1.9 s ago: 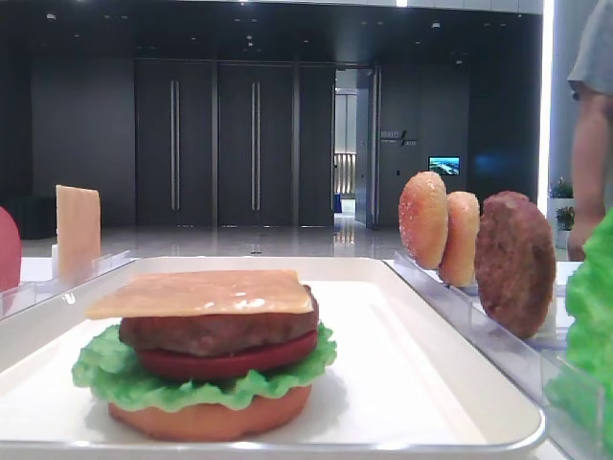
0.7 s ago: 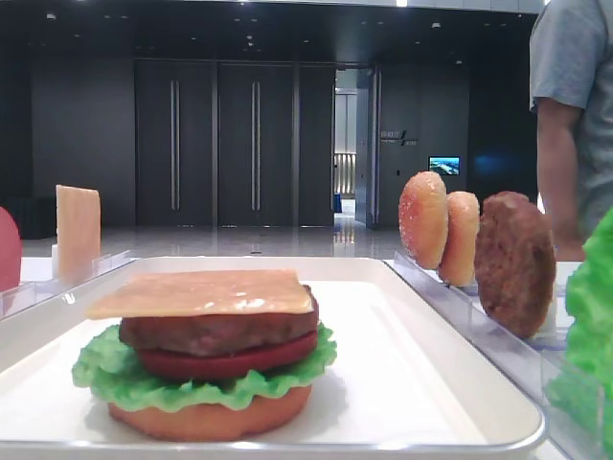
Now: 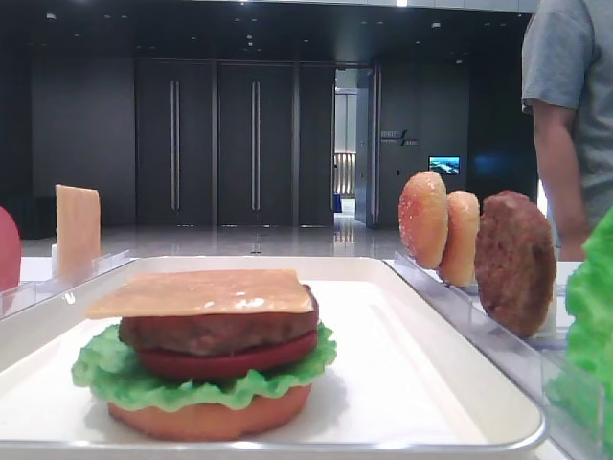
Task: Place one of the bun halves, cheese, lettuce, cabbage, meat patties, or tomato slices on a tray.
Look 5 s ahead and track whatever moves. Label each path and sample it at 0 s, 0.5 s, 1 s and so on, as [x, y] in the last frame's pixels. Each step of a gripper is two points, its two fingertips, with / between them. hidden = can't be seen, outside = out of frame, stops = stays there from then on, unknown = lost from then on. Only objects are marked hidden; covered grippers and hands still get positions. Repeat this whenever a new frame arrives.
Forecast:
robot's right gripper: outside outside outside [600, 80]/outside [523, 68]/[565, 74] [427, 81]/[469, 88] [410, 77]/[451, 85] [408, 146]/[449, 152] [389, 152]/[429, 160] [390, 180]/[430, 188] [400, 189]/[433, 193]

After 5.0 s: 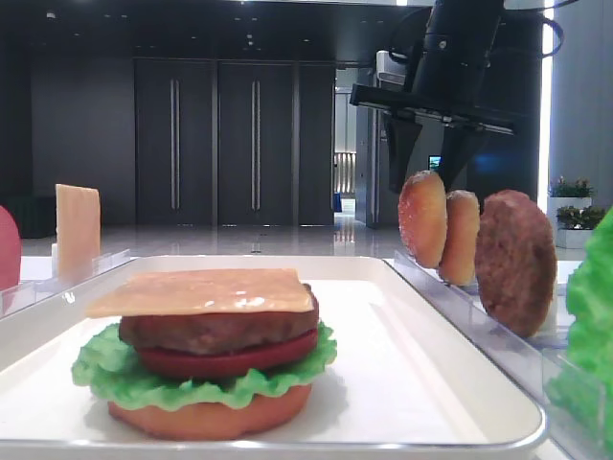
sesame top bun: [423, 219] [422, 219] [424, 218] [418, 169] [412, 120] [384, 77] [328, 40] [223, 69] [162, 150] [177, 188] [178, 207]
robot's right gripper: [400, 189]/[433, 193] [406, 194]/[428, 197] [408, 192]/[430, 196] [387, 131]/[408, 136] [371, 77]/[392, 86] [400, 21]/[423, 34] outside outside/[269, 42] [156, 83]/[189, 126] [201, 114]/[228, 152] [186, 147]/[213, 187]

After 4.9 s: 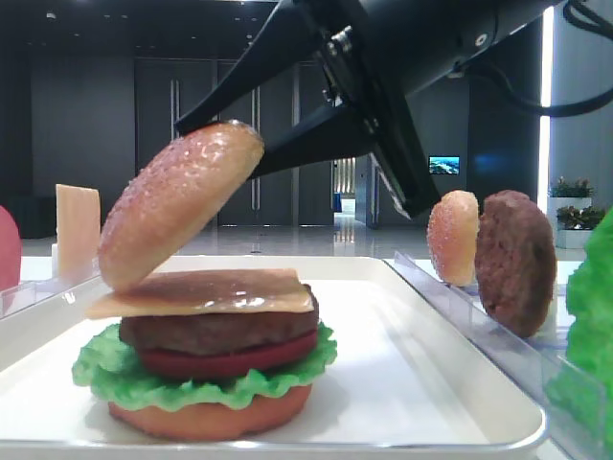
sesame top bun: [180, 205] [173, 215] [169, 222] [171, 226] [173, 231] [173, 237] [187, 248] [208, 255] [217, 261] [216, 265] [216, 265]
burger stack with cheese, patty, tomato and lettuce: [205, 355] [205, 355] [205, 355] [205, 355] [205, 355] [205, 355] [205, 355] [214, 355] [222, 355] stops
robot's right gripper: [190, 132]/[217, 172] [181, 151]/[208, 191] [181, 151]/[208, 191] [186, 159]/[213, 198] [189, 164]/[220, 206] [192, 167]/[223, 210] [207, 193]/[255, 247] [218, 207]/[283, 273] [245, 208]/[313, 266] [271, 155]/[337, 205] [358, 76]/[419, 107]

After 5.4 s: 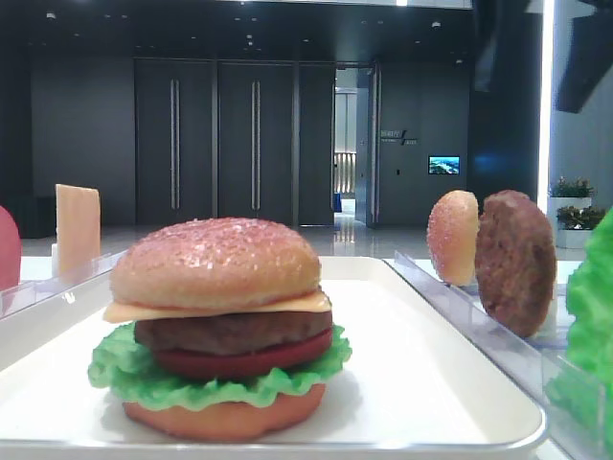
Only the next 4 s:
robot's right gripper: [496, 85]/[554, 101] outside outside outside stops

